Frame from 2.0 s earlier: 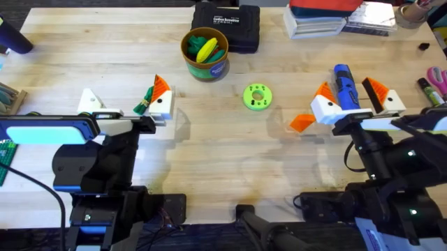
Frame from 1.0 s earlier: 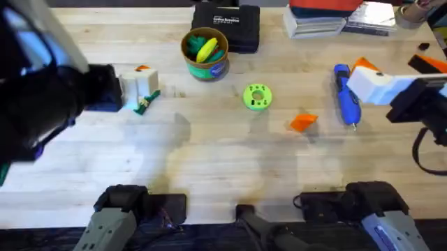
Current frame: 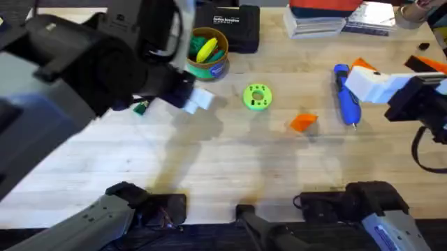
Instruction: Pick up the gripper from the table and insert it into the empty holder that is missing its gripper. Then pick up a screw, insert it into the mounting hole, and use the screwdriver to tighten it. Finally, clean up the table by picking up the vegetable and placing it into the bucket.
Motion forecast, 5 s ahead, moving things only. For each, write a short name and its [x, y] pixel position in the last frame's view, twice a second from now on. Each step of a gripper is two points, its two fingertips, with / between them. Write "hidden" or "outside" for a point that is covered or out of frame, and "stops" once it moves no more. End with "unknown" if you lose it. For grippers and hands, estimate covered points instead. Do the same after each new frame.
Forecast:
robot's left gripper: [169, 76]/[203, 92] [240, 39]/[275, 67] [247, 37]/[282, 66] [209, 65]/[245, 95] [204, 95]/[234, 120] [204, 96]/[234, 121] [205, 97]/[235, 122] [233, 121]/[252, 160] [235, 124]/[252, 164] stops
robot's right gripper: [359, 62]/[408, 61] [359, 62]/[408, 61] [359, 62]/[408, 61] [359, 62]/[408, 61] [359, 62]/[408, 61] [359, 62]/[408, 61] [359, 62]/[408, 61] [358, 63]/[407, 62] [324, 117]/[359, 96] [300, 134]/[322, 111] [304, 128]/[320, 108]

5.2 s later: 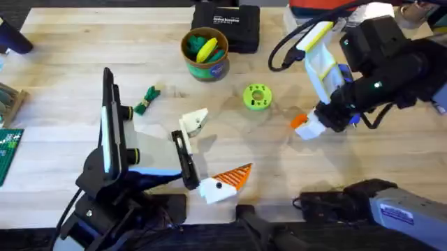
orange gripper finger: [303, 122] [303, 121] [288, 103] [251, 112] [232, 120] [226, 121] [219, 121] [207, 119] [197, 116] [190, 111] [184, 107]
robot's left gripper: [235, 124]/[252, 164] [235, 124]/[252, 164] [235, 124]/[252, 164] [235, 124]/[252, 164] [235, 124]/[252, 164] [235, 124]/[252, 164] [234, 123]/[252, 163] [232, 121]/[251, 159] [225, 113]/[247, 146] [219, 107]/[243, 137] [213, 103]/[239, 130]
robot's right gripper: [302, 128]/[317, 110] [307, 122]/[311, 118] [306, 106]/[306, 106] [258, 112]/[258, 112] [248, 118]/[248, 118] [245, 112]/[245, 112] [234, 114]/[234, 114] [219, 113]/[219, 113] [208, 111]/[208, 111] [200, 103]/[200, 103] [193, 100]/[193, 100]

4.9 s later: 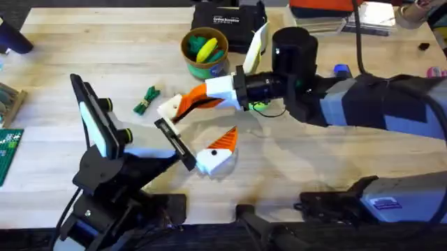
orange gripper finger: [184, 107] [184, 107] [191, 110] [199, 116] [210, 121] stops
robot's left gripper: [213, 103]/[240, 130] [213, 103]/[239, 130] [219, 107]/[243, 137] [225, 112]/[247, 146] [234, 122]/[252, 162] stops
robot's right gripper: [193, 100]/[193, 100] [192, 101]/[193, 101] [192, 105]/[194, 107] [198, 105]/[202, 110] [204, 100]/[210, 113] [220, 65]/[230, 79] [246, 86]/[275, 83] [244, 106]/[262, 98] [248, 103]/[257, 99] [253, 100]/[253, 100] [253, 106]/[259, 103]

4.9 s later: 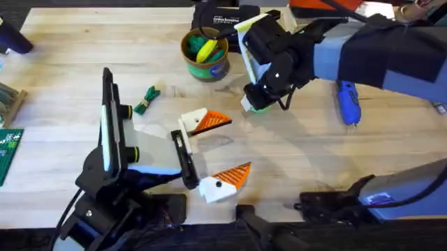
robot's right gripper: [253, 105]/[258, 103] [255, 104]/[255, 104] [255, 93]/[255, 93] [246, 69]/[246, 69] [206, 105]/[206, 105] [197, 116]/[197, 116] [197, 115]/[197, 115] [199, 113]/[199, 113] [198, 111]/[198, 111] [198, 119]/[198, 119] [202, 114]/[202, 114]

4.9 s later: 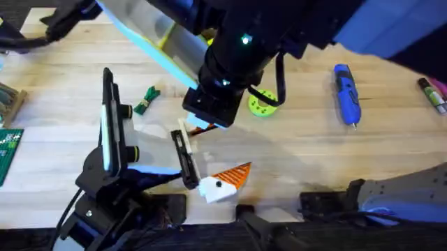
orange gripper finger: [210, 121] [210, 121] [210, 121] [210, 121] [210, 121] [210, 121] [210, 121] [210, 121] [218, 136] [220, 140] [220, 140]
small black screw: hidden hidden hidden hidden hidden hidden [197, 120] [197, 120] [202, 136] [203, 140] [203, 140]
robot's left gripper: [235, 123]/[252, 163] [235, 123]/[252, 163] [234, 123]/[252, 163] [234, 123]/[252, 163] [235, 124]/[252, 163] [235, 124]/[252, 163] [235, 124]/[252, 163] [235, 123]/[252, 163] [243, 142]/[243, 142] stops
robot's right gripper: [202, 114]/[202, 114] [200, 117]/[200, 117] [204, 117]/[204, 117] [199, 119]/[199, 119] [197, 123]/[198, 121] [195, 129]/[216, 93] [233, 128]/[255, 101] [274, 162]/[289, 130] [277, 174]/[286, 134] [276, 147]/[294, 120] [323, 92]/[355, 88]

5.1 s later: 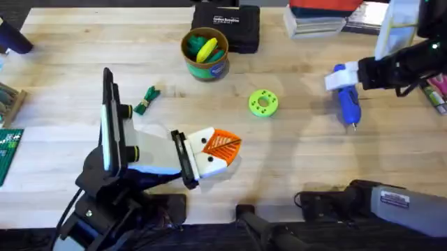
blue electric screwdriver: [347, 96] [347, 96] [347, 96] [346, 96] [345, 98] [343, 87] [340, 72] [337, 57] [288, 56] [227, 60] [189, 75]
robot's right gripper: [331, 87]/[364, 84] [336, 85]/[366, 80] [328, 91]/[355, 87] [331, 87]/[352, 83] [342, 86]/[342, 86] [366, 61]/[366, 61] [403, 32]/[403, 32] [366, 22]/[366, 22] [292, 12]/[292, 12] [213, 24]/[213, 24] [166, 81]/[166, 81]

